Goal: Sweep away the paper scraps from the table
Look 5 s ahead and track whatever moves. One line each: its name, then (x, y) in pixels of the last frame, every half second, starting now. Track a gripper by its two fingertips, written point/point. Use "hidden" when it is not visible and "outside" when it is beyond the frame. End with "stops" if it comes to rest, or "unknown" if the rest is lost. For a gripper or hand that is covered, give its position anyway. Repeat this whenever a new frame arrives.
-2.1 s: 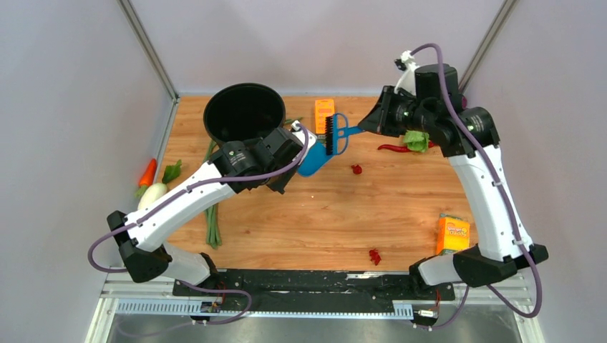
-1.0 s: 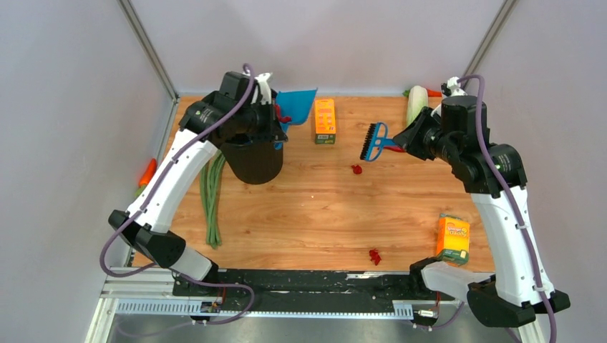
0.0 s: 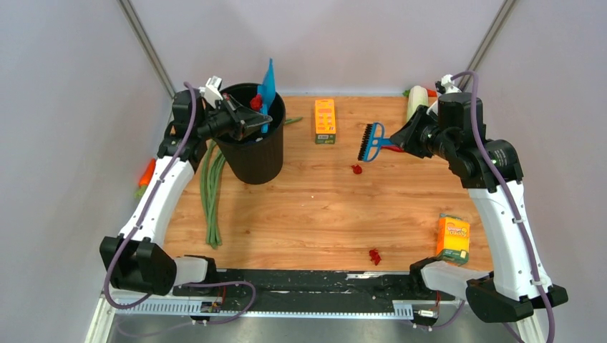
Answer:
blue dustpan: (267, 91) (253, 78) (253, 66) (261, 100) (274, 124) (283, 123) (290, 119) (291, 117) (282, 128) (268, 140) (264, 147)
blue hand brush: (377, 142) (382, 138) (395, 133) (428, 126) (458, 139) hidden hidden (456, 144) (447, 138) (444, 145) (423, 152)
red paper scrap: hidden hidden hidden (456, 151) (456, 151) (456, 151) (446, 154) (430, 156) (428, 156) stops
robot's left gripper: (270, 120)/(270, 120) (260, 108)/(260, 108) (259, 88)/(259, 88) (260, 133)/(260, 133) (268, 156)/(268, 156) (276, 153)/(276, 153) (286, 148)/(286, 148) (286, 147)/(286, 147) (280, 155)/(280, 155) (266, 175)/(266, 175) (261, 180)/(261, 180)
robot's right gripper: (393, 138)/(395, 139) (398, 135)/(399, 136) (408, 129)/(409, 129) (441, 114)/(442, 115) (469, 122)/(470, 123) (473, 117)/(474, 118) (473, 120)/(475, 120) (457, 137)/(458, 138) (449, 127)/(450, 128) (455, 139)/(456, 140) (444, 150)/(444, 151)

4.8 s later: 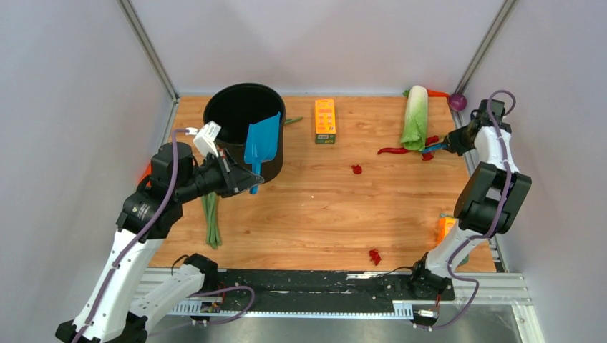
blue dustpan: (262, 146) (266, 148) (270, 150) (268, 154) (265, 158) (267, 159) (267, 160) (267, 162) (267, 161) (265, 164) (277, 182)
blue hand brush: (436, 147) (409, 158) (420, 155) (442, 153) (417, 168) (390, 175) (362, 178) (361, 169) (353, 176) (341, 180) (346, 178)
red paper scrap: (357, 170) (357, 170) (357, 170) (357, 170) (357, 170) (354, 170) hidden (339, 170) hidden (328, 174) (329, 175)
red paper scrap: (428, 156) (427, 165) (427, 171) (425, 170) (422, 170) hidden (342, 176) (338, 178) (337, 181) (332, 184) (331, 185)
robot's left gripper: (262, 178)/(262, 178) (261, 180)/(261, 180) (268, 179)/(268, 179) (265, 185)/(265, 185) (261, 191)/(261, 191) (264, 190)/(264, 190) (262, 192)/(262, 192) (263, 193)/(263, 193) (262, 191)/(262, 191) (253, 194)/(253, 194) (276, 208)/(276, 208)
robot's right gripper: (444, 145)/(445, 146) (429, 166)/(430, 167) (431, 130)/(432, 132) (449, 162)/(450, 162) (403, 167)/(404, 167) (379, 172)/(380, 172) (355, 177)/(356, 176) (362, 167)/(364, 166) (349, 176)/(350, 175) (343, 178)/(344, 177) (357, 176)/(358, 176)

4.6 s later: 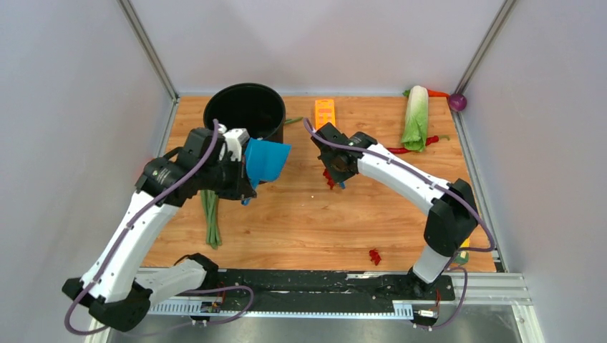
blue dustpan: (265, 164) (279, 184) (293, 203) (298, 209) (302, 207) (303, 207) (299, 210) (293, 213) (295, 202) (297, 188) (302, 175)
blue hand brush: (340, 180) (346, 177) (353, 175) (343, 176) (336, 178) (329, 180) (319, 187) (311, 192) (309, 185) (306, 174) (311, 161)
red paper scrap: (328, 174) (329, 175) (329, 175) (330, 176) (328, 178) (318, 188) (308, 198) (300, 205) hidden hidden hidden
red paper scrap: (331, 184) (331, 185) (332, 186) (332, 187) (330, 188) (321, 193) (309, 200) (300, 207) hidden hidden hidden
robot's left gripper: (254, 195)/(254, 195) (277, 208)/(277, 208) (272, 216)/(272, 216) (275, 218)/(275, 218) (281, 216)/(281, 216) (281, 216)/(281, 216) (277, 218)/(277, 218) (270, 220)/(270, 220) (272, 209)/(272, 209) (272, 198)/(272, 198) (277, 189)/(277, 189)
robot's right gripper: (342, 178)/(343, 178) (359, 176)/(360, 175) (354, 170)/(355, 170) (342, 170)/(344, 170) (336, 174)/(338, 174) (328, 178)/(329, 178) (321, 186)/(322, 186) (317, 190)/(318, 190) (311, 189)/(312, 189) (307, 177)/(308, 177) (317, 163)/(318, 163)

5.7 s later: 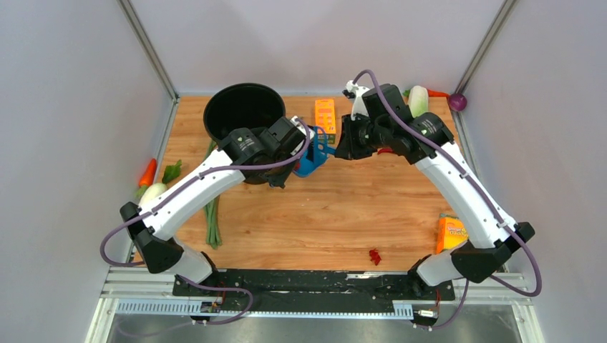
blue dustpan: (307, 160) (306, 154) (312, 143) (310, 130) (306, 116) (297, 110) (283, 98) (272, 81) (268, 69) (271, 68) (274, 97)
blue hand brush: (321, 147) (366, 139) (370, 154) (366, 161) (361, 165) (359, 171) (359, 172) (361, 175) (367, 175) (377, 174) (353, 201)
red paper scrap: (296, 165) (296, 159) (299, 150) (297, 136) (293, 120) (284, 115) (269, 103) (257, 90) hidden hidden hidden
red paper scrap: (297, 167) (297, 161) (300, 152) (300, 138) (299, 124) (291, 118) (274, 106) (262, 94) hidden hidden hidden
robot's left gripper: (281, 180)/(281, 180) (280, 176)/(280, 176) (285, 171)/(285, 171) (296, 164)/(296, 164) (293, 144)/(293, 144) (291, 139)/(291, 139) (282, 126)/(282, 126) (275, 111)/(275, 111) (265, 98)/(265, 98) (273, 101)/(273, 101) (274, 129)/(274, 129)
robot's right gripper: (338, 153)/(339, 153) (373, 153)/(374, 153) (376, 168)/(378, 168) (371, 176)/(373, 176) (366, 177)/(367, 177) (365, 182)/(367, 182) (366, 182)/(367, 182) (367, 185)/(368, 186) (367, 185)/(369, 185) (381, 184)/(383, 185) (359, 202)/(360, 203)

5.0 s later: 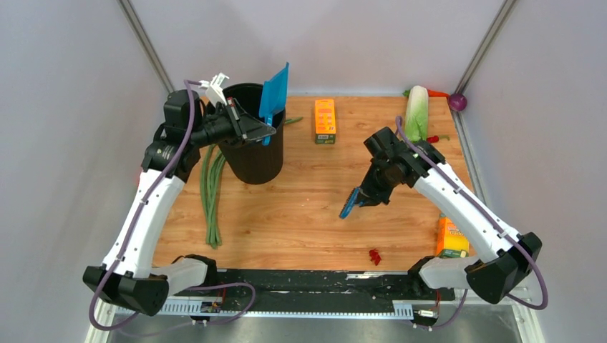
blue dustpan: (274, 99) (288, 128) (316, 190) (348, 265) (363, 277) (374, 263) (367, 253) (367, 271) (361, 251) (346, 221) (324, 221)
blue hand brush: (352, 202) (376, 181) (406, 149) (414, 141) (417, 138) (418, 135) (412, 137) (412, 140) (411, 143) (403, 154) (386, 176)
red paper scrap: (375, 256) (375, 256) (375, 256) (375, 256) (375, 256) (375, 256) (375, 256) (374, 253) (375, 226) (376, 191) (375, 191)
robot's left gripper: (274, 130)/(274, 130) (282, 160)/(282, 160) (291, 214)/(291, 214) (317, 274)/(317, 274) (339, 294)/(339, 294) (347, 264)/(347, 264) (345, 256)/(345, 256) (339, 276)/(339, 276) (334, 253)/(334, 253) (322, 232)/(322, 232) (299, 225)/(299, 225)
robot's right gripper: (357, 203)/(359, 203) (383, 190)/(384, 192) (407, 161)/(408, 162) (412, 155)/(413, 156) (412, 152)/(413, 154) (415, 149)/(416, 151) (412, 146)/(413, 147) (410, 152)/(411, 153) (413, 158)/(414, 159) (406, 162)/(407, 163) (384, 178)/(385, 178)

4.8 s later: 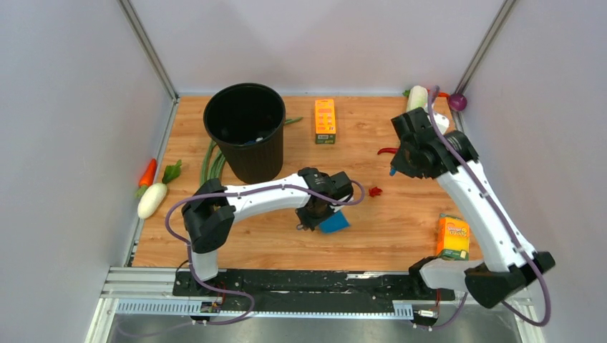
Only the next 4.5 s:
blue dustpan: (329, 223) (317, 218) (312, 217) (315, 216) stops
blue hand brush: (395, 167) (376, 188) (399, 187) (387, 197) (375, 201) (365, 200) (350, 200) (353, 189) (342, 182) (331, 175)
robot's left gripper: (306, 227)/(306, 227) (292, 223)/(292, 223) (287, 221)/(287, 221) (290, 219)/(290, 219) (297, 221)/(297, 221) (295, 223)/(295, 223) stops
robot's right gripper: (399, 167)/(401, 168) (378, 182)/(379, 182) (400, 183)/(401, 183) (384, 194)/(385, 194) (363, 199)/(365, 198) (358, 198)/(359, 198) (351, 197)/(352, 196) (357, 187)/(358, 186) (343, 179)/(344, 179) (343, 185)/(344, 185)

